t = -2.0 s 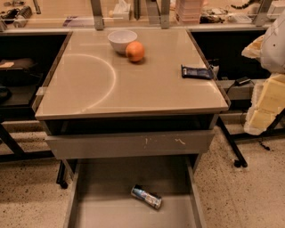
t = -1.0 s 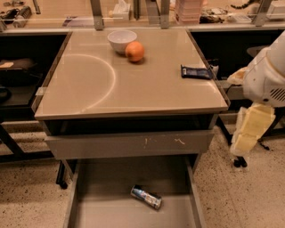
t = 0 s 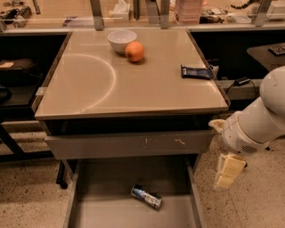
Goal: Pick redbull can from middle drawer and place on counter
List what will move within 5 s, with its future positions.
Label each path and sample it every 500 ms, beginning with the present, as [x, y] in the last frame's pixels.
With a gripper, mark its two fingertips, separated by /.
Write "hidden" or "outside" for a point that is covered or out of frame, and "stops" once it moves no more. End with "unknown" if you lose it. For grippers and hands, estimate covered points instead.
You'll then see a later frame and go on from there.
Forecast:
robot gripper with yellow fingers: [209, 123]/[217, 189] [203, 139]/[206, 198] [192, 158]/[191, 211] [187, 162]/[187, 214] [180, 168]/[180, 219] [172, 174]/[171, 223] [164, 180]/[162, 226] [158, 179]/[156, 226] [153, 179]/[151, 226] [152, 183]/[149, 222] [150, 187]/[148, 216]

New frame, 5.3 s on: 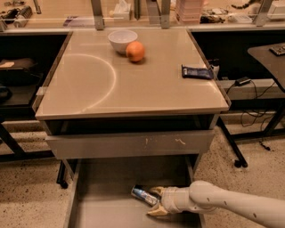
blue and silver Red Bull can: [147, 197] [145, 198] [146, 199] [147, 194] [148, 189] [149, 185] [149, 187] [153, 183] [165, 163] [171, 147] [165, 137]
robot gripper with yellow fingers: [150, 190]/[147, 213] [149, 192]/[147, 208] [149, 193]/[148, 208] [151, 188]/[150, 203] [153, 182]/[153, 198] [153, 178]/[154, 194] [153, 180]/[155, 198] [158, 175]/[160, 195] [169, 155]/[172, 176] [175, 138]/[178, 160] [168, 128]/[172, 150]

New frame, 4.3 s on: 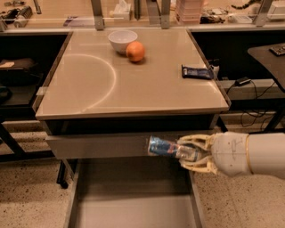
blue and silver Red Bull can: [173, 150] [167, 140] [161, 130] [151, 115] [142, 93] [139, 77] [139, 71] [139, 68] [140, 72] [141, 75] [141, 75]
robot gripper with yellow fingers: [177, 141]/[180, 163] [170, 131]/[174, 153] [164, 121]/[168, 143] [154, 104]/[158, 126] [148, 82]/[150, 105] [145, 67]/[147, 89] [145, 62]/[145, 82] [147, 61]/[145, 78] [148, 64]/[144, 80] [149, 66]/[144, 82] [149, 66]/[144, 83]

